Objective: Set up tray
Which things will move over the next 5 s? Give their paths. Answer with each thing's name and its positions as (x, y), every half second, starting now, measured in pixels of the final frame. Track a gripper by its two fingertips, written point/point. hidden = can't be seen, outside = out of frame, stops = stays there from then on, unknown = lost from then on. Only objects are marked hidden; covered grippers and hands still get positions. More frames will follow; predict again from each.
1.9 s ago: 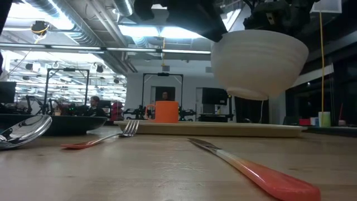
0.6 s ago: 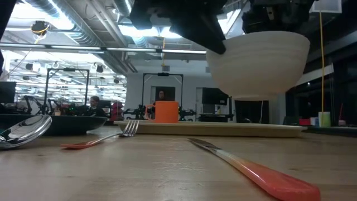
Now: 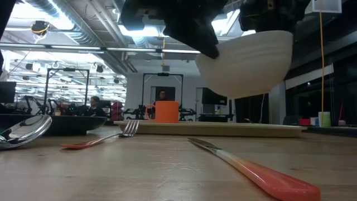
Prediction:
white bowl: (245, 64) (224, 64) (196, 72) (178, 77) (182, 75) (202, 81) (224, 92) (226, 103) (225, 109) (227, 111) (229, 112)
robot's left gripper: (217, 54)/(217, 54) (195, 53)/(195, 53) (173, 59)/(173, 59) (161, 63)/(160, 63) (164, 60)/(163, 60) (177, 57)/(177, 57) (195, 85)/(195, 85) (198, 85)/(198, 85) (195, 91)/(195, 91) (195, 91)/(195, 91) (201, 89)/(195, 91)
robot's right gripper: (251, 62)/(252, 68) (240, 31)/(242, 37) (255, 47)/(255, 48) (263, 58)/(263, 58) (262, 55)/(262, 55) (261, 54)/(261, 55) (260, 52)/(260, 53) stops

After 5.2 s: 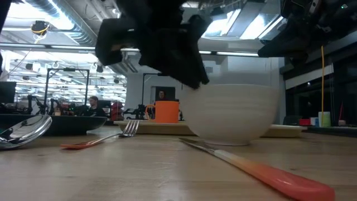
dark green plate: (49, 124) (49, 124) (49, 124) (49, 124) (49, 124) (55, 124) (64, 116) (62, 98) (96, 74) (147, 66) (161, 89)
robot's left gripper: (206, 82)/(198, 86) (175, 42)/(166, 44) (103, 69)/(94, 70) (52, 114)/(40, 118) (54, 115)/(44, 119) (53, 126)/(43, 131) (40, 126)/(40, 126) (45, 92)/(44, 92) (75, 68)/(75, 68) (126, 62)/(126, 62) (145, 89)/(145, 89)

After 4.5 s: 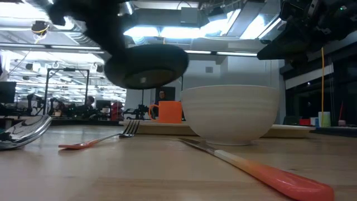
dark green plate: (147, 66) (161, 89) (176, 111) (173, 115) (171, 117) (167, 122) stops
robot's left gripper: (126, 62)/(126, 62) (145, 89)/(145, 89) (155, 108)/(155, 109) (154, 116)/(154, 116) (153, 116)/(153, 116) (155, 116)/(153, 116) (158, 107)/(155, 108) (185, 65)/(182, 66) (199, 39)/(194, 37) (209, 77)/(202, 79) (204, 100)/(197, 103)
robot's right gripper: (258, 55)/(258, 55) (258, 55)/(258, 56) (255, 56)/(255, 57) (253, 58)/(253, 58) (252, 57)/(252, 58) (252, 57)/(252, 58) (252, 57)/(252, 57) (252, 56)/(252, 56) (250, 52)/(250, 52) stops

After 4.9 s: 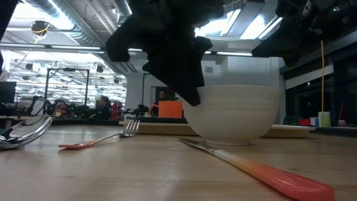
white bowl: (230, 113) (223, 93) (215, 73) (208, 53) (177, 76) (175, 91) (172, 95) (169, 102) (167, 109) stops
robot's left gripper: (203, 100)/(197, 103) (199, 101)/(196, 103) (198, 96)/(198, 97) (182, 45)/(181, 45) (157, 70)/(157, 70) (164, 83)/(164, 83) (166, 92)/(166, 92) (164, 97)/(164, 97) (162, 103)/(162, 103) stops

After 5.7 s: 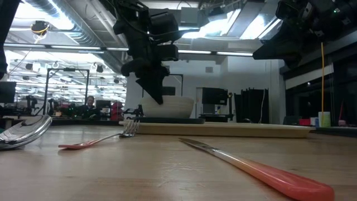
robot's left gripper: (162, 103)/(161, 103) (162, 103)/(161, 103) (162, 103)/(161, 103) (162, 103)/(161, 103) (163, 102)/(162, 103) (163, 102)/(162, 103) (165, 102)/(164, 102) (165, 102)/(163, 102) (164, 101)/(161, 102) (158, 71)/(155, 71) (142, 36)/(139, 34)

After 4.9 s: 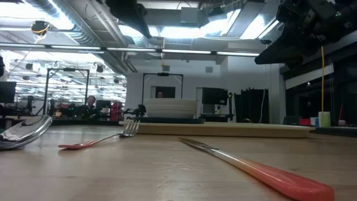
robot's left gripper: (149, 37)/(147, 35) (102, 15)/(102, 15) (15, 27)/(15, 27) outside outside stops
robot's right gripper: (256, 60)/(256, 60) (254, 56)/(254, 56) (251, 49)/(251, 50) (248, 45)/(248, 46) (245, 38)/(245, 38) stops

